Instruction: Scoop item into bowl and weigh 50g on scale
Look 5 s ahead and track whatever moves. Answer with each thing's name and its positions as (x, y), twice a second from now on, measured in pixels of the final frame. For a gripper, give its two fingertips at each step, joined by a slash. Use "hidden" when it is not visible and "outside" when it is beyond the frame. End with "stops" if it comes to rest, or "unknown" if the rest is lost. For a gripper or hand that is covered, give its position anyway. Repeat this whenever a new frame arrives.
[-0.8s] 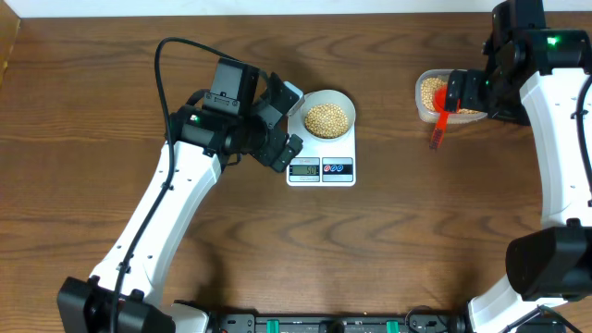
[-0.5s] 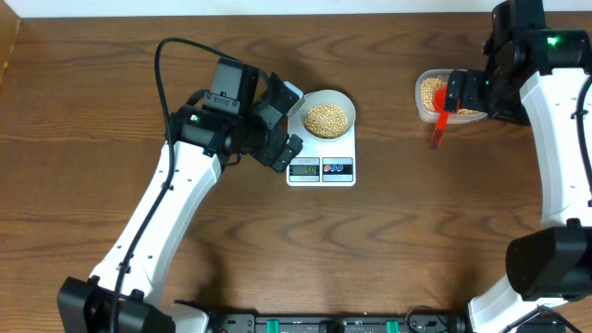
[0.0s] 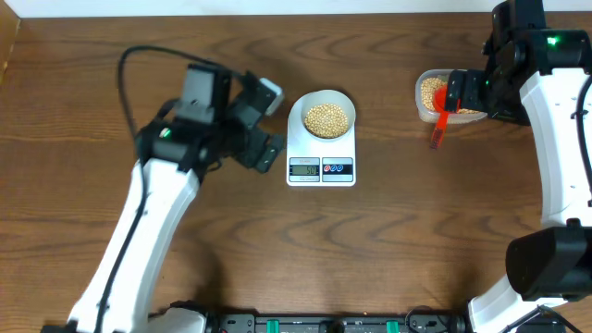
robot's left gripper: (248, 118)/(283, 144) (220, 140)/(264, 160) (181, 164)/(229, 170) (169, 185)/(213, 181) (172, 190)/(214, 185) stops
robot's right gripper: (450, 105)/(503, 115) (450, 105)/(503, 115) (450, 105)/(503, 115) (450, 105)/(503, 115) (450, 105)/(503, 115) (450, 105)/(503, 115) (450, 105)/(503, 115) (459, 69)/(512, 81) (458, 114)/(508, 123) (451, 172)/(501, 177) (447, 183)/(501, 182)

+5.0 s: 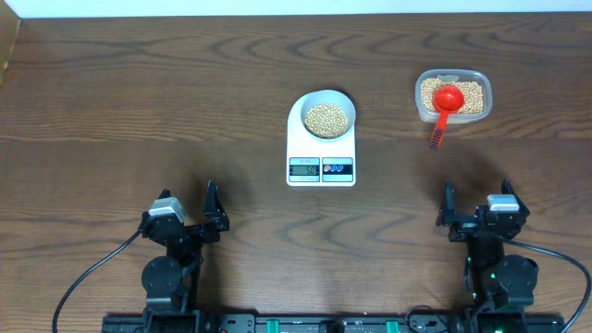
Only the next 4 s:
robot's right gripper: (447, 183)/(501, 182) (450, 186)/(506, 184) (456, 185)/(512, 185) (470, 182)/(525, 190) stops

